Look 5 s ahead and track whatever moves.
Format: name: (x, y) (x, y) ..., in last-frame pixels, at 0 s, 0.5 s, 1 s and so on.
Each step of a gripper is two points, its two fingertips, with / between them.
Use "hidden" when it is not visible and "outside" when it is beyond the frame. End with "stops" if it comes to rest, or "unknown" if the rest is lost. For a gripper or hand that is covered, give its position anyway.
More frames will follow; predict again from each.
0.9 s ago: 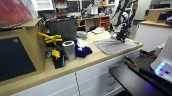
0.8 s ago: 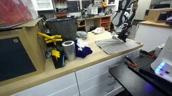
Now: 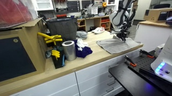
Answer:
grey towel: (118, 45) (118, 45) (118, 45) (118, 45) (118, 45) (117, 45) (115, 45) (112, 44) (110, 44) stops
gripper: (125, 41)/(123, 41) (122, 39)/(119, 39) (114, 39)/(114, 39) (107, 40)/(107, 40) (103, 42)/(103, 42) (100, 42)/(100, 42) (96, 42)/(96, 42) (93, 42)/(93, 42) (91, 42)/(91, 42) (92, 39)/(92, 39) (104, 38)/(104, 38)

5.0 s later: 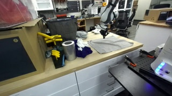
gripper: (104, 38)/(104, 38) (116, 40)/(116, 40) (119, 43)/(119, 43) (120, 44)/(120, 44) (120, 44)/(120, 44) (121, 44)/(119, 44) (120, 37)/(114, 36) (118, 29)/(110, 31) (121, 21)/(114, 23) (121, 17)/(114, 20) (118, 16)/(112, 18)

